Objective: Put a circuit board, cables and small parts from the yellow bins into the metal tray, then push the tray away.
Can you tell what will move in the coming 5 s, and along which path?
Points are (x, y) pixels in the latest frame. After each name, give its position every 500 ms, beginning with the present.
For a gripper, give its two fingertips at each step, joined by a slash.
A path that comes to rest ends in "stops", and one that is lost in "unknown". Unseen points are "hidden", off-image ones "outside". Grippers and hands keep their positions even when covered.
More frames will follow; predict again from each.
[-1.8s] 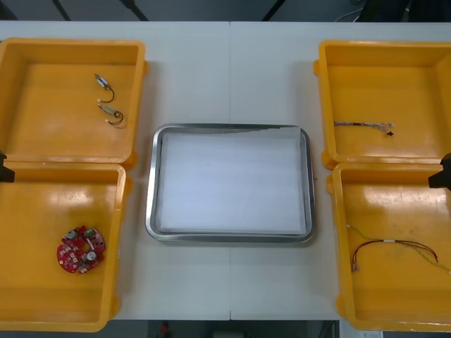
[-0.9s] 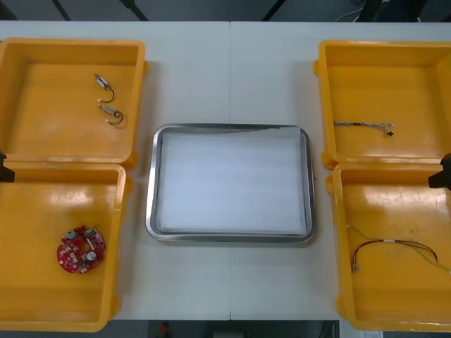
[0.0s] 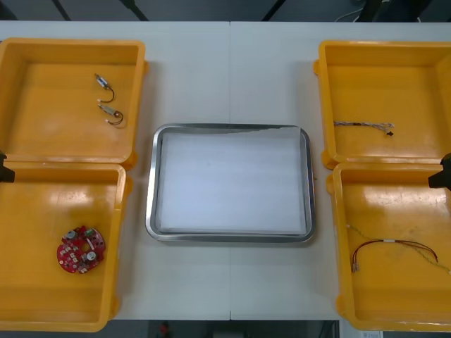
left gripper: (13, 177)/(6, 157) (13, 177)/(6, 157) (13, 177)/(6, 157) (13, 177)/(6, 157) (13, 177)/(6, 157) (13, 177)/(6, 157) (13, 177)/(6, 157) (26, 186)/(19, 168) (41, 198)/(35, 182) (57, 210)/(52, 196) (64, 221)/(62, 210)
right gripper: (430, 182)/(441, 163) (430, 182)/(441, 163) (430, 182)/(441, 163) (430, 182)/(441, 163) (430, 182)/(441, 163) (430, 182)/(441, 163) (430, 182)/(441, 163) (427, 193)/(436, 172) (424, 207)/(429, 184) (420, 220)/(423, 196) (413, 233)/(415, 209)

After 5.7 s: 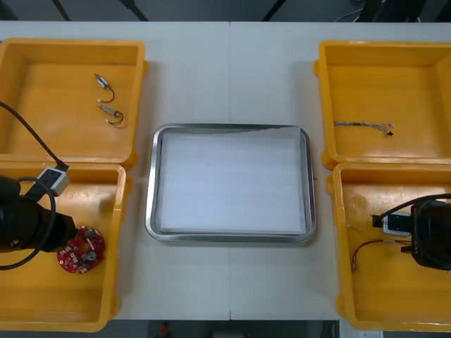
round red circuit board: (81, 250) (81, 250) (80, 250) (80, 249) (80, 249) (80, 249) (80, 249) (85, 245) (87, 239) (73, 230) (45, 195)
red, black and yellow cable: (397, 248) (397, 248) (397, 248) (397, 248) (397, 248) (401, 245) (420, 231) (434, 224) (432, 204) (425, 183) (417, 179)
left gripper: (73, 237)/(76, 230) (72, 242)/(83, 233) (71, 244)/(87, 232) (70, 245)/(85, 233) (70, 246)/(82, 236) (71, 246)/(82, 236) (71, 245)/(83, 235) (74, 242)/(80, 235) (75, 238)/(79, 234) (59, 227)/(63, 223) (29, 189)/(33, 185)
right gripper: (402, 250)/(403, 227) (397, 252)/(398, 230) (393, 254)/(395, 232) (391, 252)/(392, 235) (391, 246)/(392, 240) (401, 241)/(401, 236) (428, 227)/(429, 221) (448, 223)/(449, 218) (449, 204)/(450, 199) (443, 182)/(445, 177) (431, 176)/(433, 171)

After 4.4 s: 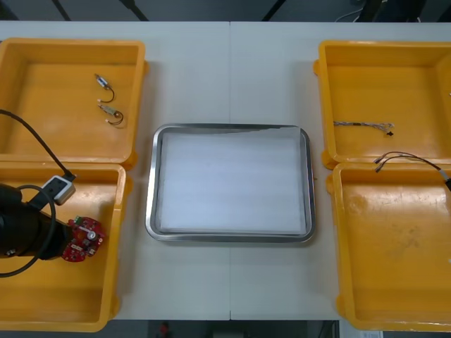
round red circuit board: (81, 239) (51, 203) (29, 172) (68, 170) (108, 168) (152, 181) (178, 195) (182, 207) stops
red, black and yellow cable: (428, 184) (419, 179) (414, 180) stops
left gripper: (68, 238)/(71, 234) (36, 196)/(39, 193) (11, 167)/(14, 163) (55, 164)/(58, 161) (99, 162)/(103, 159) (147, 175)/(150, 172) (175, 188)/(178, 185) (180, 200)/(183, 197) (177, 205)/(187, 200) (174, 208)/(192, 201) (163, 201)/(181, 192)
right gripper: (446, 184)/(449, 180) (433, 176)/(435, 171) (425, 177)/(428, 172) stops

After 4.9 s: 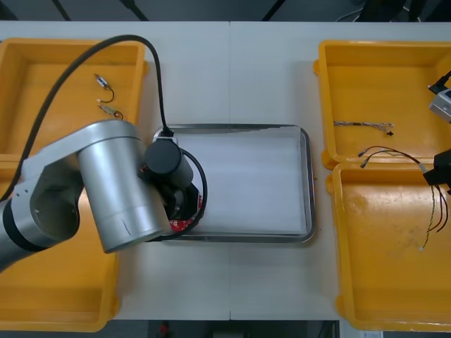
red, black and yellow cable: (412, 180) (412, 180) (386, 180) (334, 191) (289, 201) (268, 206) (254, 211) stops
left gripper: (173, 210)/(192, 201) (127, 168)/(138, 158) (42, 138)/(76, 134) (25, 104)/(56, 95) (10, 73)/(38, 60) (13, 64)/(41, 50) (42, 66)/(68, 53) (74, 78)/(97, 64) (85, 87)/(106, 72) (90, 90)/(110, 75) (94, 91)/(113, 77)
right gripper: (424, 177)/(426, 172) (424, 177)/(426, 172) (395, 176)/(398, 171) (342, 187)/(345, 182) (295, 196)/(296, 191) (268, 200)/(269, 195) (250, 206)/(250, 201) (244, 212)/(245, 199) (255, 197)/(257, 177) (294, 163)/(300, 143) (344, 136)/(352, 116)

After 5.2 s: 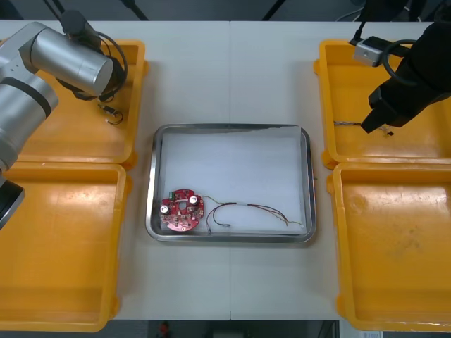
grey wire bundle: (366, 126) (366, 126) (366, 126) (366, 126) (366, 126) (366, 126) (366, 126) (366, 124) (385, 111) (402, 99) (410, 92)
small silver cylinder with wire: (105, 87) (104, 87) (104, 87) (90, 89) (52, 60) (61, 56) (81, 62) (141, 108) (175, 141) (184, 154) (187, 160)
left gripper: (95, 91)/(113, 77) (100, 85)/(107, 81) (100, 85)/(107, 81) (87, 87)/(95, 84) (50, 60)/(64, 56) (61, 56)/(75, 52) (81, 62)/(94, 58) (139, 106)/(150, 102) (171, 137)/(182, 134) (179, 151)/(189, 148) (182, 157)/(193, 154)
right gripper: (363, 128)/(371, 108) (385, 115)/(393, 92) (393, 114)/(402, 95) (381, 126)/(385, 104) (362, 126)/(368, 104) (358, 129)/(364, 111) (357, 130)/(361, 116) (361, 124)/(363, 117) (381, 109)/(383, 104) (400, 96)/(402, 92) (409, 89)/(411, 85)

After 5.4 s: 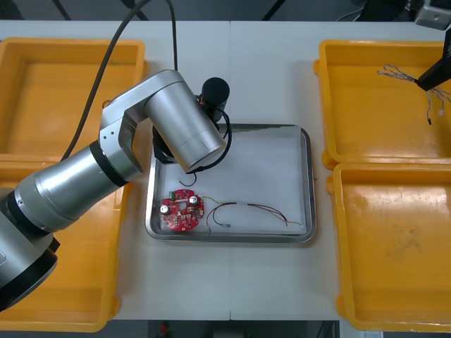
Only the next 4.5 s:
grey wire bundle: (417, 87) (417, 87) (386, 95) (321, 128) (276, 162) (260, 168) (258, 163) stops
left gripper: (184, 163)/(195, 160) (175, 155)/(201, 147) (144, 120)/(174, 111) (107, 96)/(136, 85) (81, 85)/(109, 76) (74, 89)/(101, 81) (76, 102)/(101, 94) (82, 112)/(105, 103) (89, 116)/(112, 108) (96, 120)/(118, 113)
right gripper: (416, 84)/(419, 80) (416, 84)/(419, 80) (381, 92)/(383, 88) (319, 126)/(320, 121) (276, 161)/(277, 156) (258, 166)/(259, 161) (255, 163)/(256, 156) (272, 152)/(274, 140) (299, 132)/(304, 113) (326, 111)/(333, 86)

